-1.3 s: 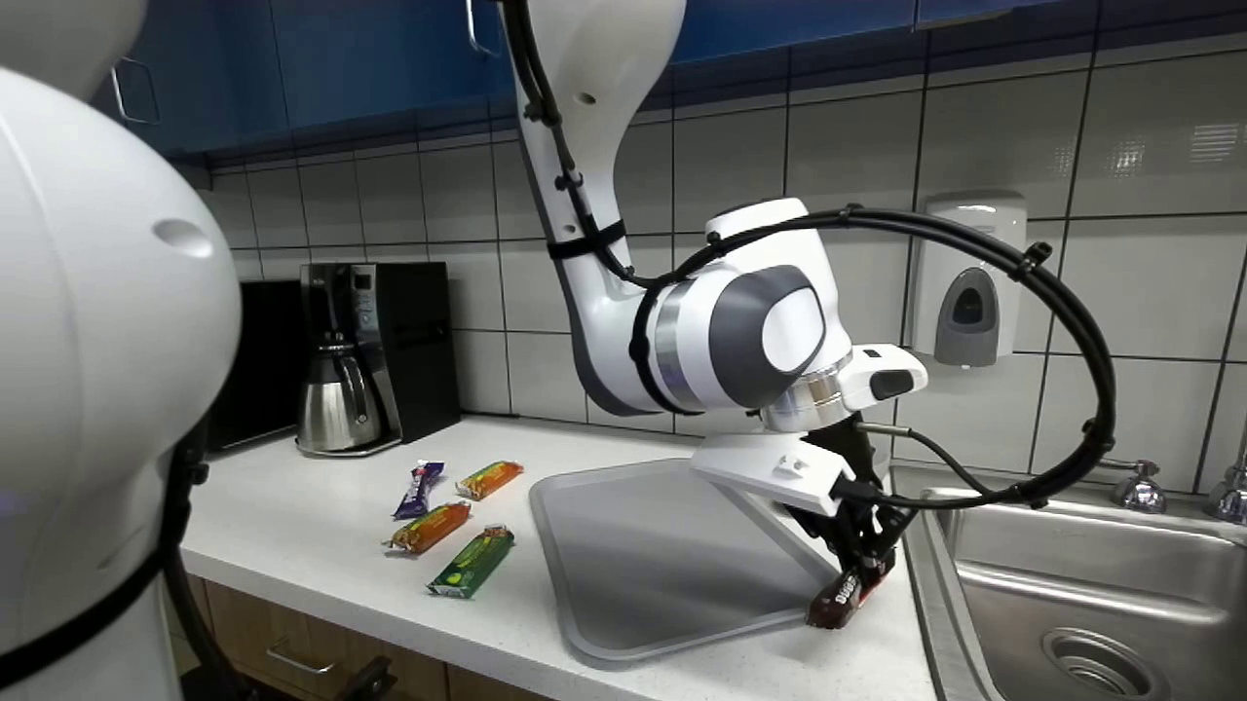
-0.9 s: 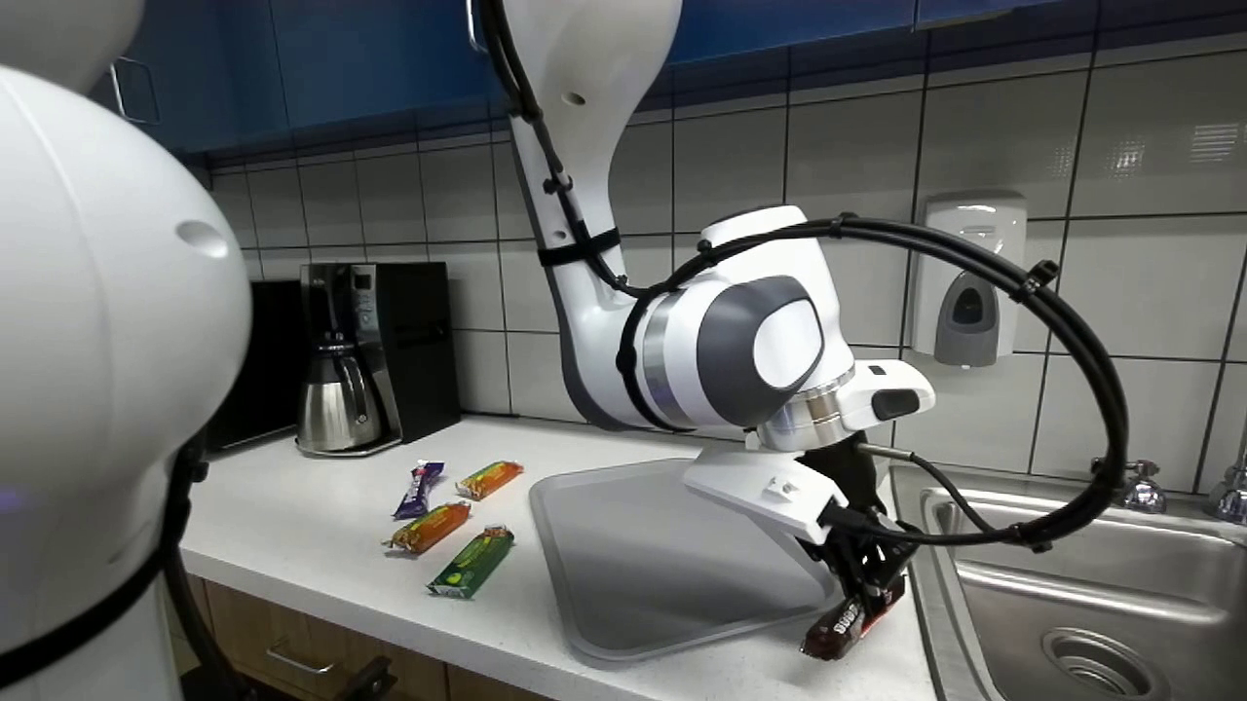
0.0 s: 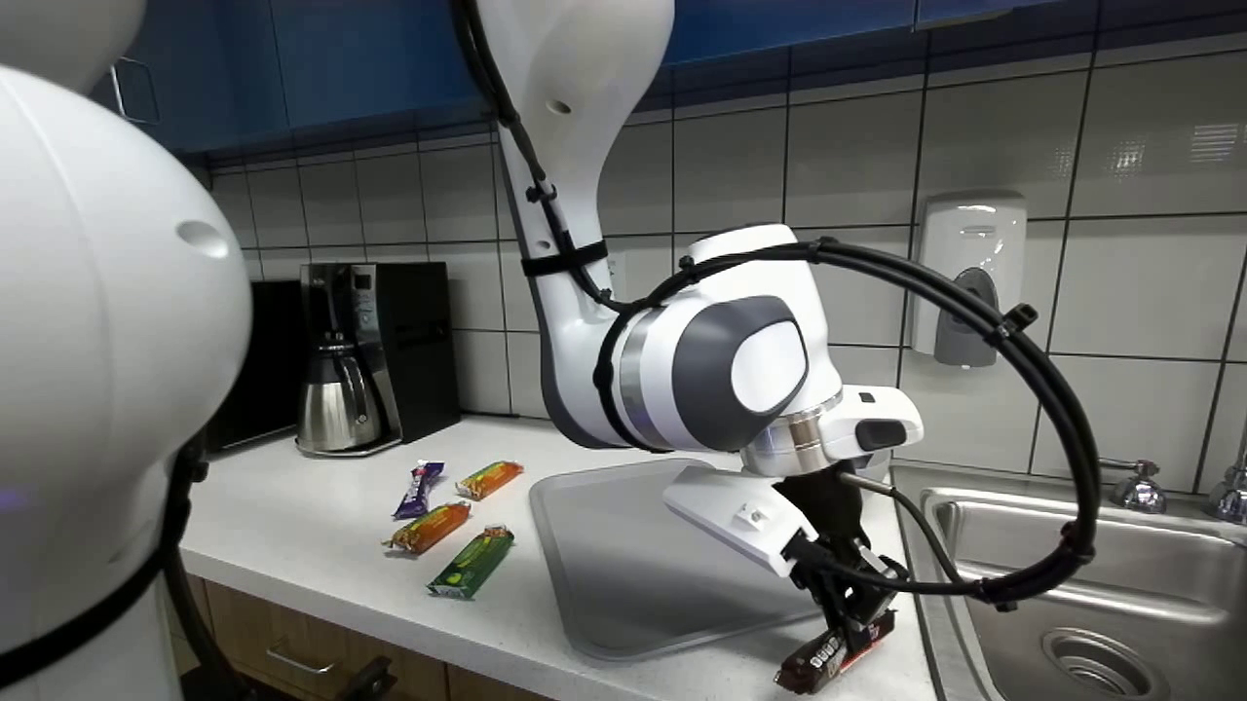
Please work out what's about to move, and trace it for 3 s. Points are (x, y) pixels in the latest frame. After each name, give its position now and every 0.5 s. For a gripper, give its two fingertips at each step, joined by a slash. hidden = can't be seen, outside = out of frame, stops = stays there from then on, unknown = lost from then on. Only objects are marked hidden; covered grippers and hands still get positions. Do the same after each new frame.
gripper: (859, 645)/(845, 637) (871, 659)/(827, 633) (892, 653)/(808, 606) (864, 600)/(784, 565) (813, 546)/(742, 521) (766, 506)/(701, 487) (736, 485)/(673, 470)

